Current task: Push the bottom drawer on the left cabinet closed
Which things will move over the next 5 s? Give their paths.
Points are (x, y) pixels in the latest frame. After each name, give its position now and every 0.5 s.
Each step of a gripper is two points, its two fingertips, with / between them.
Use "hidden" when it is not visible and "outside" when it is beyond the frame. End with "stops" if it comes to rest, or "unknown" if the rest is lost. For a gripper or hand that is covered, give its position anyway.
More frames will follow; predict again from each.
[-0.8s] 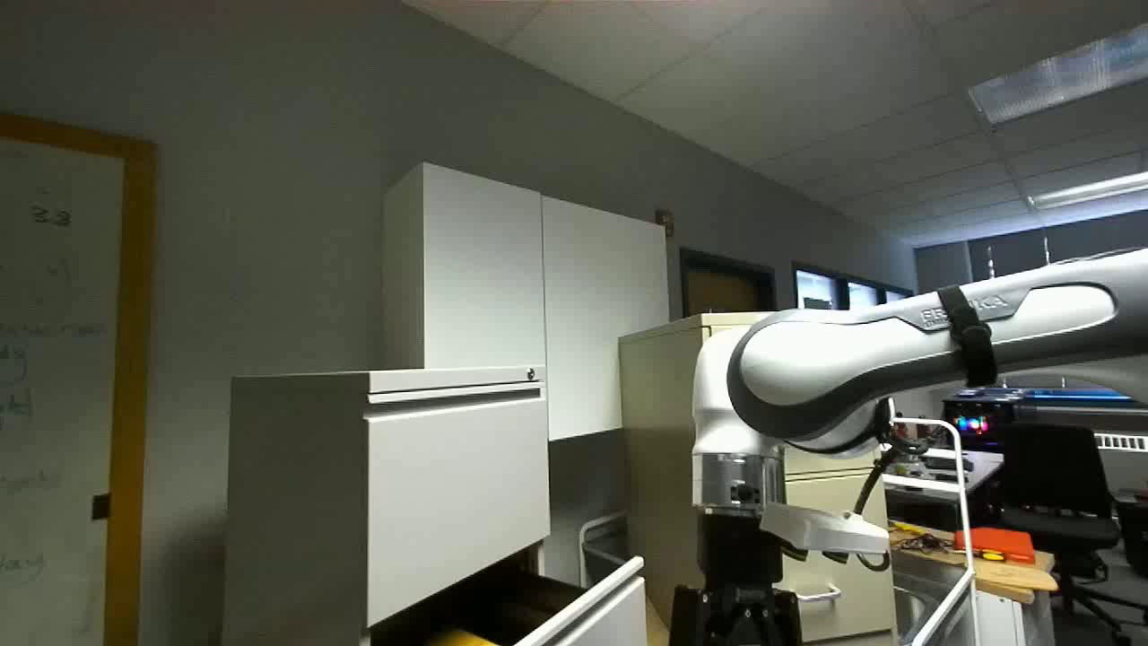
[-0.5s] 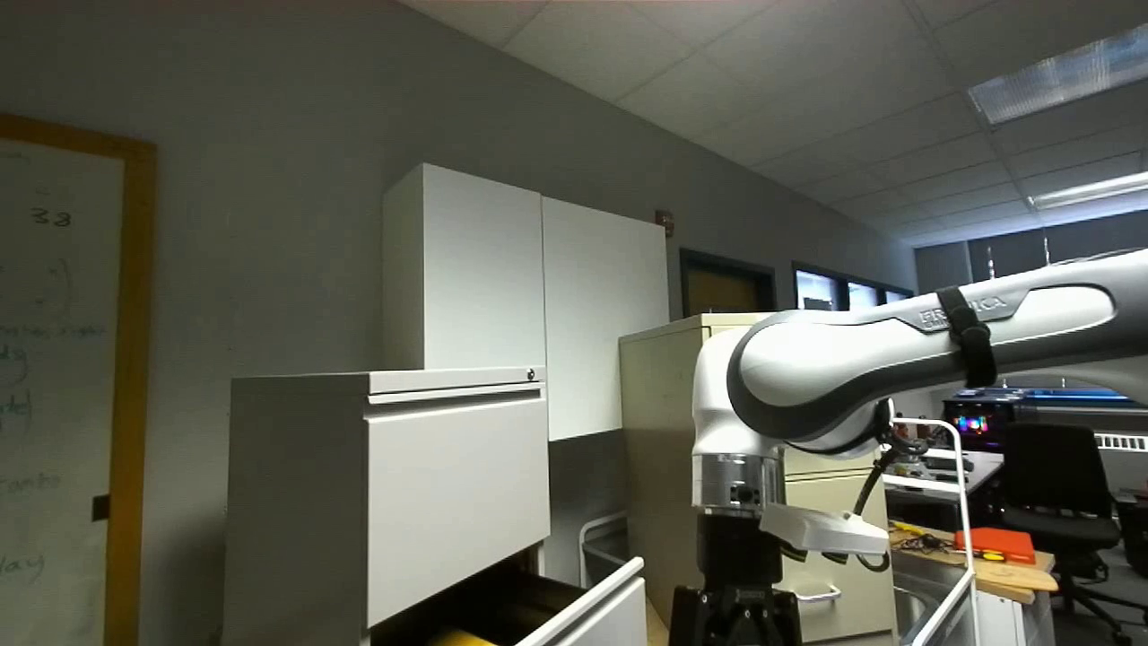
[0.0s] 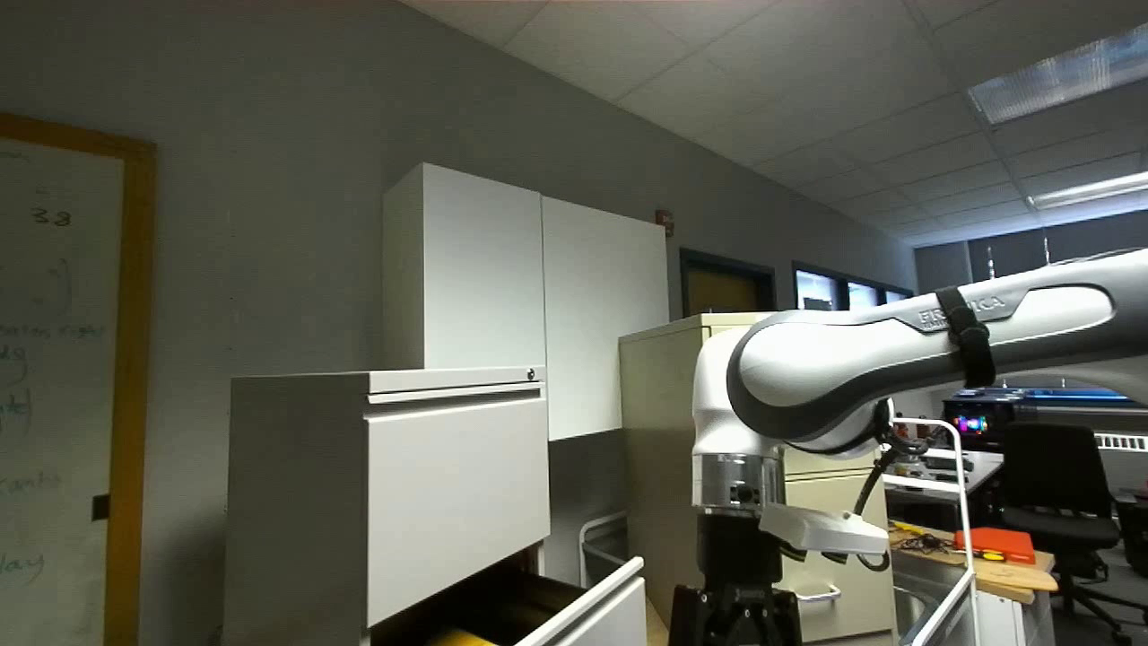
white cabinet drawer: (547, 616) (547, 616) (547, 616) (545, 614) (534, 612) (520, 610) (520, 610) (520, 610) (520, 610) (517, 612) (511, 616)
gripper: outside outside (671, 623)/(619, 617) (633, 604)/(615, 598) (588, 587)/(587, 587) (514, 574)/(513, 573) (490, 537)/(489, 537) (519, 486)/(519, 486) (592, 544)/(591, 544) (610, 628)/(609, 627) (564, 638)/(563, 638)

